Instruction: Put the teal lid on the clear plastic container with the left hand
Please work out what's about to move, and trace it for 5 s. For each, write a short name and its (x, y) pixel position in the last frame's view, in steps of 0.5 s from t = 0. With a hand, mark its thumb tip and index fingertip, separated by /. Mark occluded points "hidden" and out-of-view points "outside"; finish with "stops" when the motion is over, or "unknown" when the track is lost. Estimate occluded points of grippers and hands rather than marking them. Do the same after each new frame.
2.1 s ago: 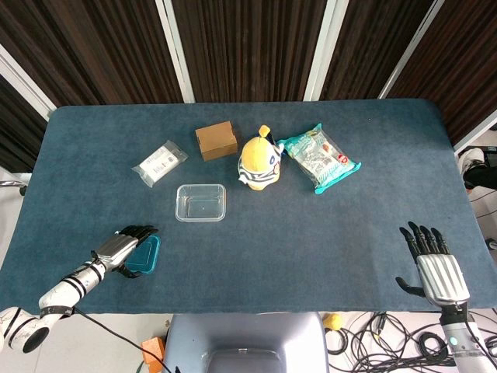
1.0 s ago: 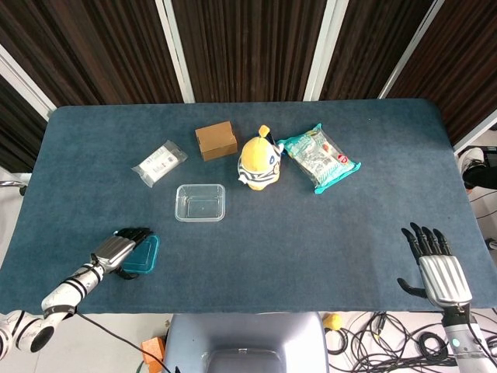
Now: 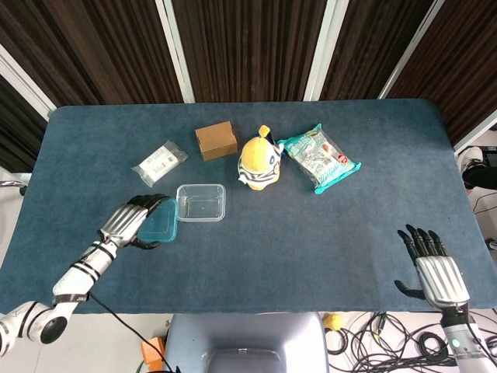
teal lid: (151, 220) (188, 198) (204, 195) (207, 197) (203, 197) (203, 200) (203, 200) (202, 200) stops
left robot hand: (160, 243)/(171, 197) (196, 221)/(205, 176) (214, 216)/(219, 173) (217, 218)/(222, 176) (213, 218)/(217, 176) (213, 221)/(218, 179) (212, 221)/(218, 178) (210, 221)/(216, 177) (208, 222)/(215, 178) (207, 220)/(215, 177) (203, 223)/(217, 181)
right robot hand: (394, 281)/(398, 231) (401, 277)/(406, 226) (405, 275)/(411, 224) stops

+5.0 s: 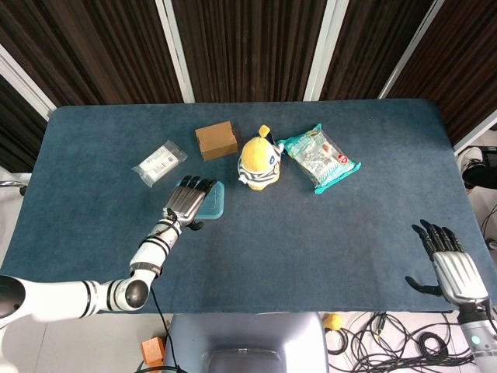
left robot hand: (203, 223)/(217, 181) (206, 207)/(218, 178) (207, 206)/(221, 180) (207, 207)/(221, 182) (205, 209)/(219, 185) (202, 219)/(218, 193) (201, 229)/(217, 204) (194, 227)/(209, 202) (179, 222)/(193, 195) stops

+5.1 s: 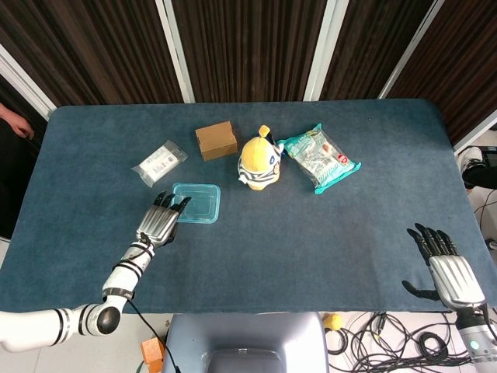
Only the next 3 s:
left robot hand: (178, 223)/(191, 197) (185, 211)/(197, 184) (185, 205)/(196, 178) (185, 207)/(197, 181) (185, 208)/(196, 183) (186, 211)/(198, 186) (181, 219)/(193, 184)

